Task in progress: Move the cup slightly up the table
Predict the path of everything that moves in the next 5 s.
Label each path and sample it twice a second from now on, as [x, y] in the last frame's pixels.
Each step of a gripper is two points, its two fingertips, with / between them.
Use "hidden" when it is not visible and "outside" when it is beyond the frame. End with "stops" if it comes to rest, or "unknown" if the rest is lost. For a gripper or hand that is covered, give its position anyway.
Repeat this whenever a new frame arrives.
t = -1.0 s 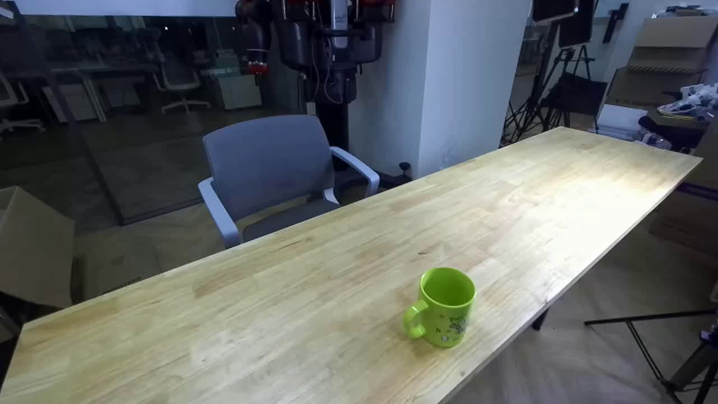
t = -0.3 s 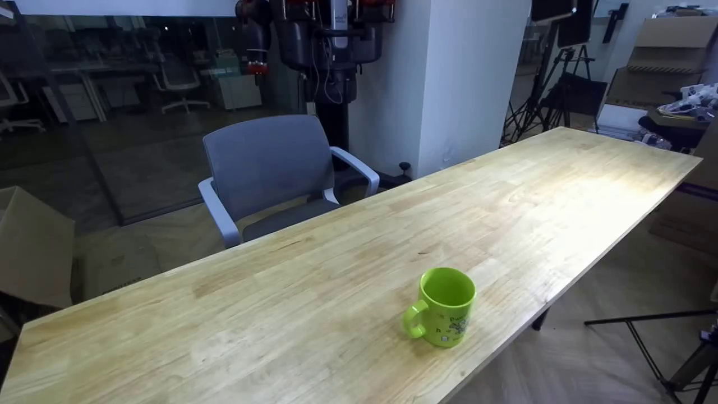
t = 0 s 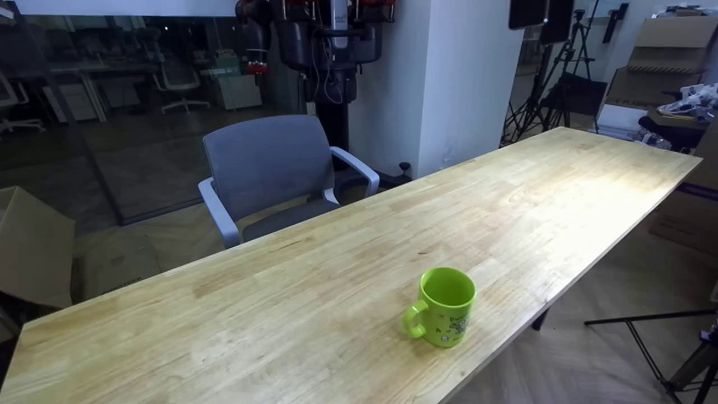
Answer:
gripper: [551, 41]/[525, 26] [502, 25]/[470, 41] [501, 43]/[480, 59] [501, 101]/[500, 130] [477, 122]/[479, 154] [425, 150]/[411, 183] [422, 181]/[402, 212] [424, 222]/[409, 258] [426, 227]/[412, 265] [439, 234]/[426, 271] [462, 244]/[447, 278]

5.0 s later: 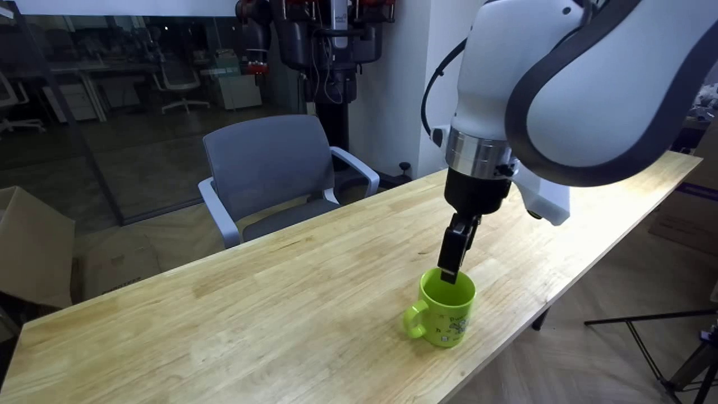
green mug: [443, 307] [443, 307] [442, 308] [442, 309] [442, 310] [438, 304] [433, 298] [429, 291] [434, 258] [431, 250] [419, 240]
gripper: [462, 244]/[447, 278] [467, 257]/[450, 288] [478, 267]/[461, 299] [472, 270]/[454, 300] [450, 274]/[442, 288] [437, 281]/[435, 284] [437, 281]/[435, 284] [440, 272]/[438, 275] [453, 240]/[450, 242] [451, 237]/[448, 238] [440, 229]/[436, 230]

